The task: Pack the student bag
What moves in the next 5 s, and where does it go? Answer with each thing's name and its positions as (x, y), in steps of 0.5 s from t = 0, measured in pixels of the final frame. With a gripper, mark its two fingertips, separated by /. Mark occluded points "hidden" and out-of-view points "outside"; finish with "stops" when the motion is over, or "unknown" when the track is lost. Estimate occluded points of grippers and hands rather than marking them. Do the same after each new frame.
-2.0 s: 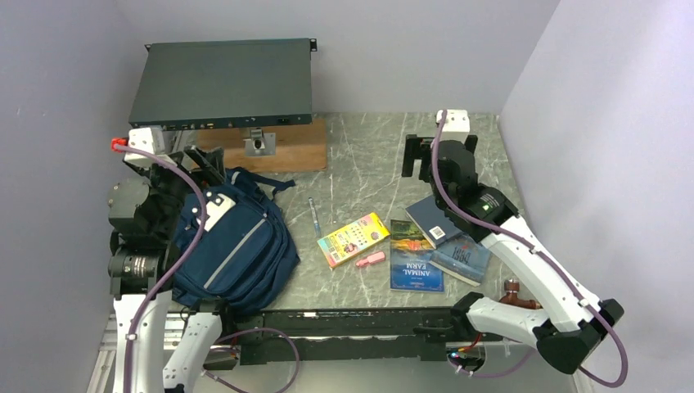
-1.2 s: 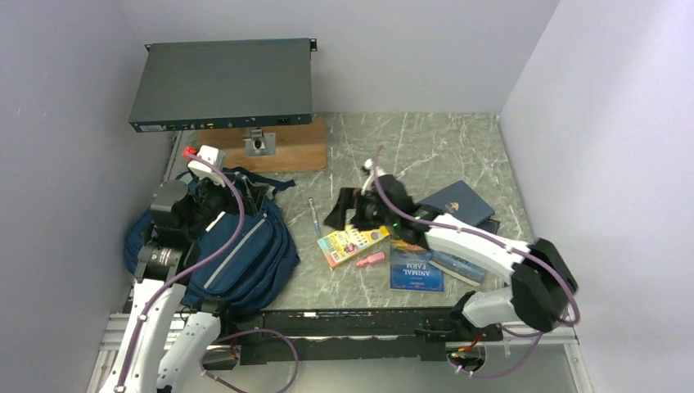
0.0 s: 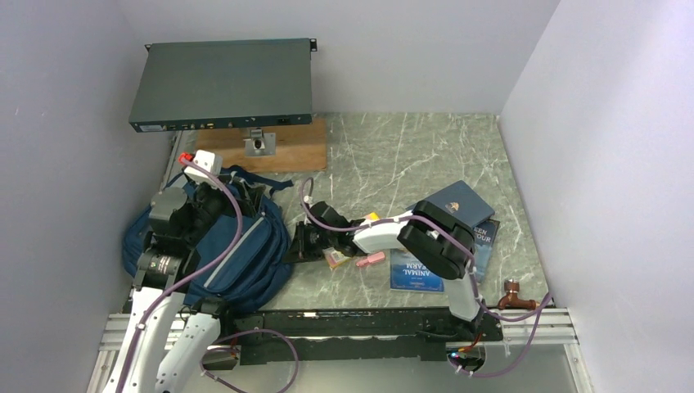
navy blue backpack: (211, 242) (243, 239) (245, 239) (239, 241) (235, 242) stops
left gripper: (241, 216)/(258, 211) (250, 214)/(267, 207) (250, 227)/(269, 221) (249, 228)/(271, 223) (254, 219)/(271, 214) (266, 210)/(275, 208) (264, 213)/(272, 211) (247, 221)/(256, 218) (250, 219)/(260, 216) (237, 219)/(247, 216) (234, 220)/(244, 217)
right gripper: (286, 257)/(290, 262) (314, 253)/(317, 257) (319, 251)/(322, 255) (312, 255)/(315, 260) (306, 258)/(309, 264) (302, 259)/(305, 264) (301, 256)/(305, 263) (303, 236)/(314, 249) (291, 211)/(302, 219) (282, 194)/(291, 203) (271, 191)/(279, 200)

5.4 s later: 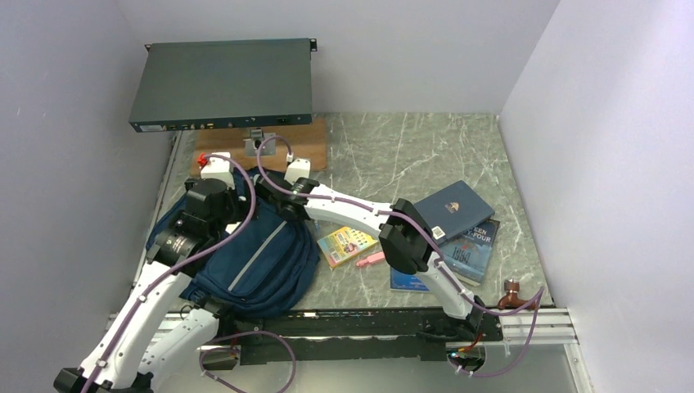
left gripper: (234, 220)/(244, 217) (249, 231)/(261, 225) (254, 235)/(268, 226) (257, 238)/(271, 227) (259, 230)/(274, 224) (256, 232)/(270, 226) (255, 232)/(269, 227) (256, 233)/(270, 228) (254, 240)/(268, 233) stops
right gripper: (260, 190)/(269, 200) (269, 198)/(277, 207) (287, 213)/(294, 222) (302, 212)/(310, 222) (306, 222)/(322, 228) (303, 225)/(321, 228) (301, 225)/(320, 227) (298, 228)/(314, 232) (293, 232)/(306, 238) (294, 244)/(304, 251) (305, 247)/(314, 255)

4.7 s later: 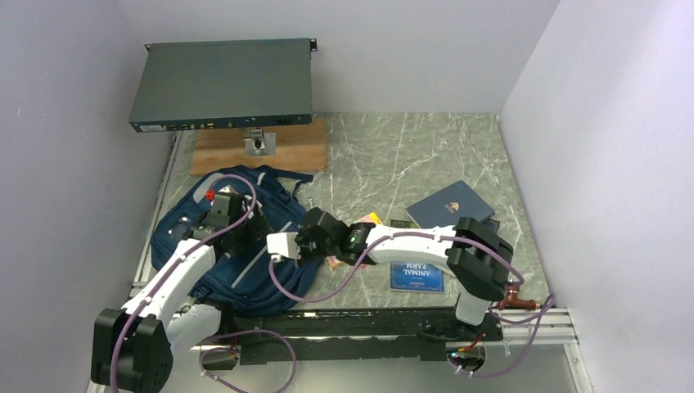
navy blue backpack: (236, 241) (236, 241) (236, 241) (236, 241) (236, 241) (236, 241) (238, 241) (244, 243) (252, 245) (251, 243) (248, 239)
yellow crayon box: (354, 240) (354, 240) (354, 240) (354, 240) (354, 240) (354, 240) (354, 238) (356, 233) (356, 233) (357, 229) (359, 223)
left gripper: (256, 241)/(270, 231) (257, 241)/(271, 231) (258, 242)/(272, 231) (258, 243)/(272, 233) (258, 243)/(272, 233) (259, 241)/(273, 232) (264, 238)/(279, 230) (280, 233)/(295, 230) (293, 231)/(309, 231) (289, 224)/(299, 225) (281, 210)/(288, 210)
right gripper: (295, 251)/(304, 258) (309, 242)/(319, 249) (312, 228)/(326, 235) (305, 228)/(320, 234) (303, 230)/(316, 236) (296, 251)/(306, 257) (294, 263)/(300, 269) (303, 257)/(307, 261) (303, 261)/(306, 266) (303, 257)/(306, 261) (288, 269)/(291, 274)

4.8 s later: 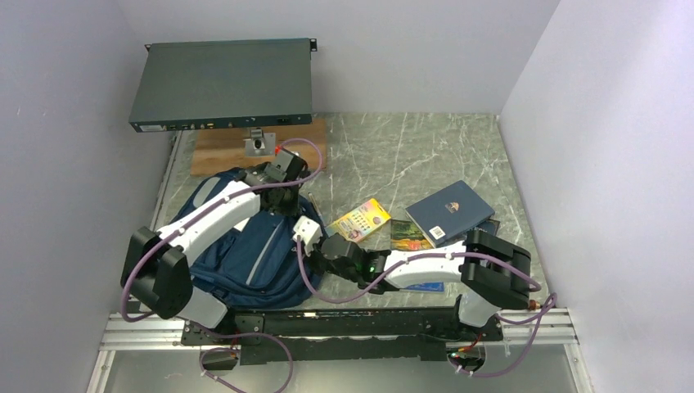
navy blue backpack: (248, 240) (248, 238) (241, 233) (249, 231) (247, 228) stops
left gripper: (285, 215)/(292, 215) (277, 204)/(283, 204) (270, 203)/(277, 203) (277, 201)/(284, 201) (283, 204)/(289, 204) (288, 209)/(295, 209) (292, 217)/(303, 218) (339, 219)/(355, 215) (342, 206)/(362, 208) (337, 206)/(361, 210) (340, 212)/(365, 216)
right gripper: (304, 253)/(307, 257) (268, 290)/(271, 294) (241, 290)/(244, 294) (291, 274)/(303, 291) (294, 262)/(302, 273) (296, 251)/(302, 256) (304, 243)/(318, 251) (357, 234)/(370, 247) (378, 239)/(391, 251) (374, 240)/(387, 251) (370, 236)/(381, 248)

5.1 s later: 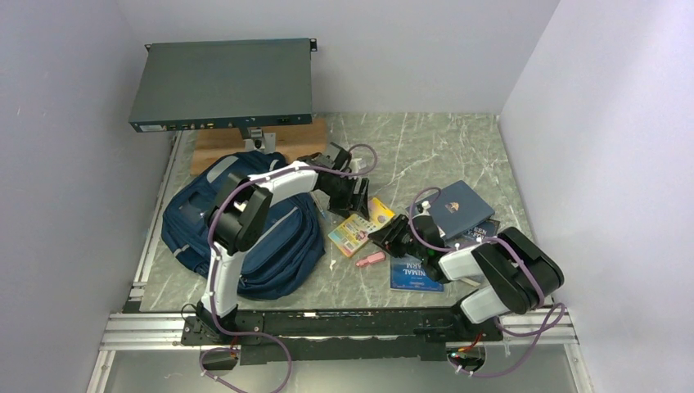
yellow crayon box: (361, 227) (355, 228) (341, 229) (328, 233) (326, 233) (325, 233) (325, 233) (325, 233) stops
left gripper: (340, 214)/(367, 218) (337, 217)/(361, 219) (331, 218)/(352, 218) (322, 226)/(339, 226) (320, 225)/(336, 225) (318, 222)/(334, 222) (315, 219)/(332, 219) (317, 218)/(332, 218) (323, 219)/(335, 217) (324, 224)/(336, 222) (323, 219)/(332, 216)
right gripper: (369, 235)/(380, 246) (359, 234)/(371, 245) (344, 234)/(355, 243) (334, 234)/(344, 240) (333, 234)/(342, 240) (332, 234)/(342, 240) (331, 234)/(341, 241) (331, 235)/(340, 242) (332, 237)/(341, 243) (333, 239)/(342, 245) (338, 240)/(344, 245)

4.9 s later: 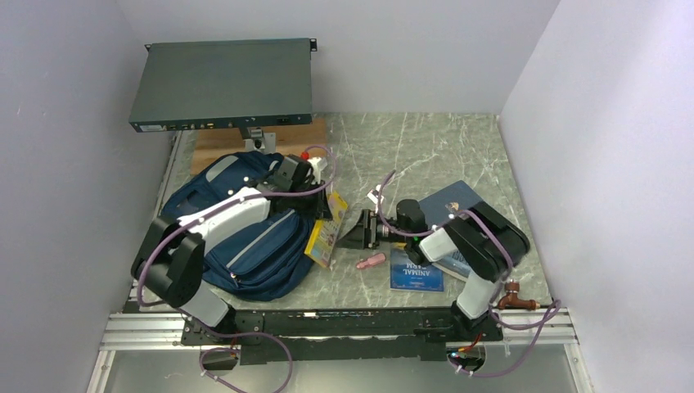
navy blue backpack: (240, 227) (240, 227) (240, 227) (240, 227) (240, 227) (239, 227) (239, 226) (264, 228) (269, 229) stops
yellow crayon box: (326, 229) (333, 220) (339, 210) (351, 209) (376, 207) (378, 214) (371, 217) (338, 230) (315, 230) (310, 231) (303, 234)
left gripper: (322, 220)/(332, 217) (328, 211)/(337, 207) (335, 201)/(343, 197) (326, 213)/(336, 210) (298, 241)/(312, 238) (294, 243)/(306, 246) (292, 235)/(300, 237) (293, 221)/(299, 223) (292, 219)/(298, 220) (288, 215)/(295, 215) (288, 214)/(294, 214)
right gripper: (337, 241)/(344, 246) (340, 233)/(346, 238) (343, 224)/(348, 229) (352, 222)/(356, 227) (372, 220)/(376, 224) (374, 227)/(378, 232) (368, 230)/(372, 234) (340, 238)/(345, 242) (315, 236)/(319, 240) (305, 238)/(309, 242) (295, 242)/(299, 246)

